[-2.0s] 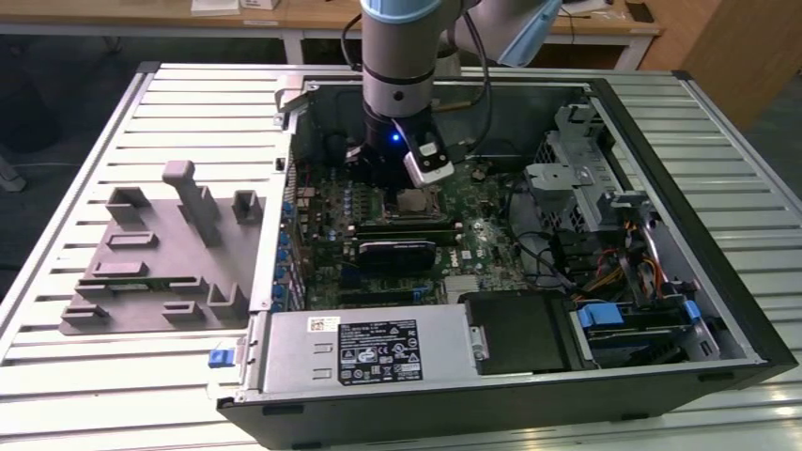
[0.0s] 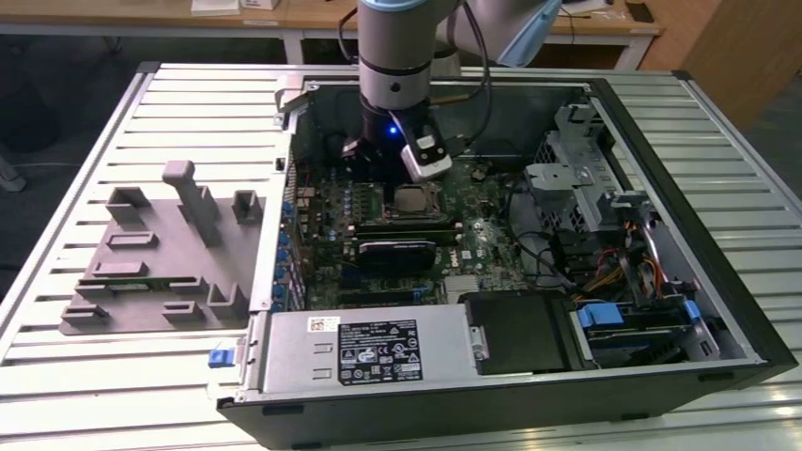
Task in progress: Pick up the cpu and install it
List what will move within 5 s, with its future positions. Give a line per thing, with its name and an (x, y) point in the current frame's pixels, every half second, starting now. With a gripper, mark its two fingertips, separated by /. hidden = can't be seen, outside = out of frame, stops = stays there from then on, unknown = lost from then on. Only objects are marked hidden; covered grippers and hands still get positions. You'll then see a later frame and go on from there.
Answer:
gripper: (389, 202)/(389, 202) (389, 198)/(389, 198) (390, 194)/(389, 194) (390, 194)/(389, 194) (391, 194)/(390, 194) (392, 194)/(392, 194) (394, 194)/(394, 194) (396, 194)/(396, 194) (399, 193)/(399, 193) stops

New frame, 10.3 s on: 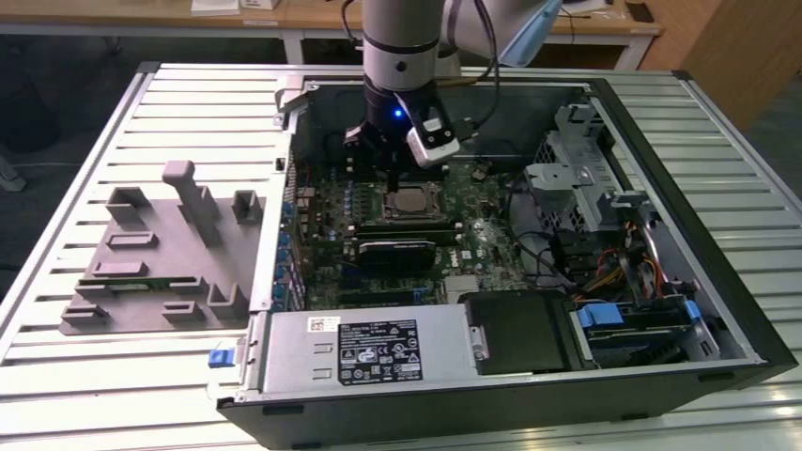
gripper: (392, 191)/(392, 191) (388, 191)/(388, 191) (383, 191)/(383, 191) (378, 191)/(378, 191) (372, 191)/(371, 191) (368, 188)/(368, 188) (367, 186)/(367, 186) stops

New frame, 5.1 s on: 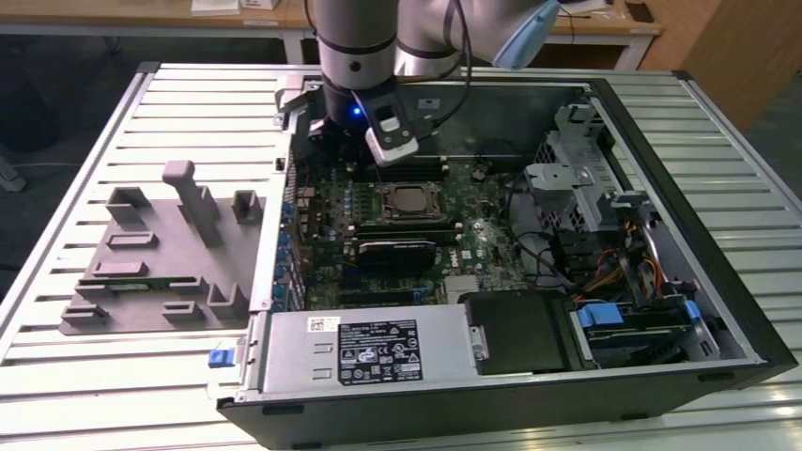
thin metal CPU socket lever: (377, 172) (377, 172) (377, 172) (377, 172) (377, 172) (377, 172) (378, 171) (380, 169) (385, 168) (396, 171) (402, 174)
gripper: (363, 182)/(362, 182) (362, 179)/(361, 179) (361, 176)/(361, 176) (361, 171)/(361, 171) (361, 169)/(361, 169) (362, 169)/(362, 169) (366, 169)/(365, 169) (370, 169)/(370, 169) (379, 169)/(378, 169) (389, 169)/(388, 169) (397, 169)/(397, 169)

